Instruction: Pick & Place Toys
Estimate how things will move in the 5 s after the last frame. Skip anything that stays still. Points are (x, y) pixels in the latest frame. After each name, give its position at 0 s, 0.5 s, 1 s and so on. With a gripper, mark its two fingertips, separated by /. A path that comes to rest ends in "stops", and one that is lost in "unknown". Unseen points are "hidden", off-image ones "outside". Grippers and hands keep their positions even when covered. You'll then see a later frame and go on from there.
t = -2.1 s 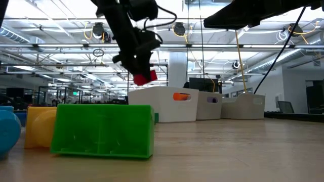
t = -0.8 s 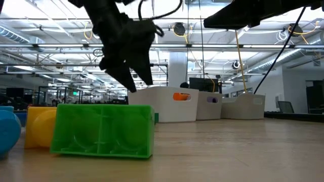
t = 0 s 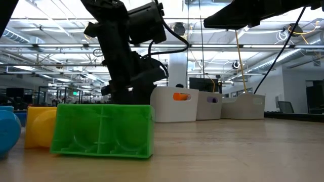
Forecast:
robot's left gripper: (136, 123)/(148, 123) (122, 82)/(129, 82) (118, 105)/(124, 108) (116, 115)/(123, 116) (107, 109)/(113, 107) (115, 100)/(123, 99) (116, 110)/(127, 111) (117, 116)/(123, 116) (126, 92)/(129, 90) (158, 73)/(162, 71) (156, 82)/(167, 71)

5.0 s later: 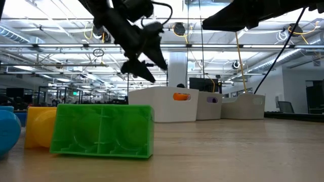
yellow block: hidden hidden hidden hidden hidden (78, 100) (103, 97) (146, 92) (171, 89) hidden hidden
robot's left gripper: (156, 82)/(167, 71) (130, 46)/(137, 25) (64, 82)/(58, 75) (63, 112)/(64, 115) (58, 121)/(61, 125) (73, 118)/(73, 119) (135, 59)/(137, 55) (171, 59)/(175, 56) (169, 96)/(175, 95) (161, 65)/(169, 56) (125, 36)/(119, 15)

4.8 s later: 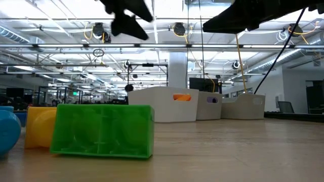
yellow block with round stud: (45, 128) (45, 128) (55, 124) (73, 117) (147, 119) (165, 120) stops
large green two-stud block: (103, 130) (103, 130) (111, 131) (124, 132) (127, 132) stops
large blue two-stud block: hidden hidden hidden (62, 121) (78, 118) stops
robot's left gripper: (148, 40)/(153, 23) (100, 62)/(73, 55) (73, 104)/(48, 101) (83, 116)/(70, 118) (94, 110)/(92, 118) (126, 91)/(128, 86) (149, 94)/(158, 83) (159, 97)/(170, 88) (156, 103)/(169, 96) (156, 116)/(170, 113) (156, 122)/(165, 122)

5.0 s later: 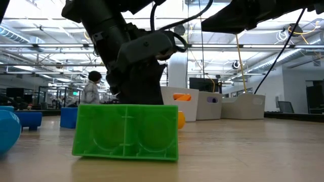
yellow block with round stud: (165, 120) (170, 60) (170, 72) (176, 87) (180, 96) stops
robot's left gripper: (156, 122)/(165, 122) (165, 69)/(170, 63) (167, 73)/(172, 70) (163, 91)/(177, 84) (155, 60)/(163, 43) (102, 85)/(104, 88) (113, 111)/(113, 118) (125, 116)/(119, 125) (119, 120)/(117, 124) (124, 106)/(122, 109) (159, 74)/(160, 76)

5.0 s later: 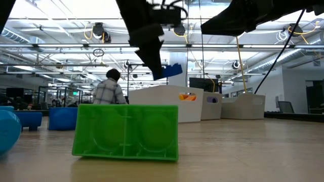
large green two-stud block: (127, 132) (127, 132) (127, 132) (127, 132) (127, 132) (127, 132) (127, 132) (127, 132) (129, 132) (138, 135) (141, 135)
small blue block: (168, 72) (172, 88) hidden hidden hidden hidden hidden hidden hidden hidden hidden
robot's left gripper: (159, 74)/(160, 76) (162, 82)/(168, 81) (146, 64)/(151, 57) (124, 57)/(118, 51) (97, 94)/(94, 96) (90, 103)/(96, 105) (111, 104)/(97, 84) (143, 102)/(109, 72) (146, 130)/(117, 119) (134, 134)/(126, 130) (143, 127)/(143, 127)
robot's right gripper: (201, 28)/(201, 32) (201, 28)/(201, 32) (202, 29)/(202, 33) (202, 29)/(202, 33) (204, 20)/(201, 27) (204, 21)/(201, 28) (203, 22)/(201, 28) (203, 20)/(200, 27) (201, 26)/(199, 32) stops

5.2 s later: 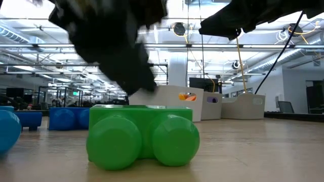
large green two-stud block: (142, 135) (204, 130) (221, 129) (215, 126) (215, 126) (217, 115) (212, 54) (178, 41) (182, 91) stops
large blue two-stud block: (73, 119) (73, 119) (73, 119) (73, 119) (73, 119) (73, 119) (73, 119) (73, 119) (73, 119) (49, 119) (24, 119)
robot's left gripper: (145, 98)/(143, 96) (119, 134)/(119, 134) (189, 110)/(188, 110) (175, 75)/(174, 74) (148, 66)/(148, 65) (151, 69)/(151, 67) (151, 69)/(151, 67) (152, 70)/(152, 68) (152, 70)/(153, 68) (114, 101)/(116, 95) (69, 127)/(67, 111)
robot's right gripper: (201, 26)/(199, 32) (200, 26)/(199, 32) (201, 27)/(199, 33) (201, 39)/(196, 45) (226, 83)/(194, 90) (219, 149)/(188, 140) (200, 69)/(186, 76) (170, 44)/(172, 47) (170, 80)/(176, 83) (180, 35)/(178, 46) (183, 32)/(180, 42)

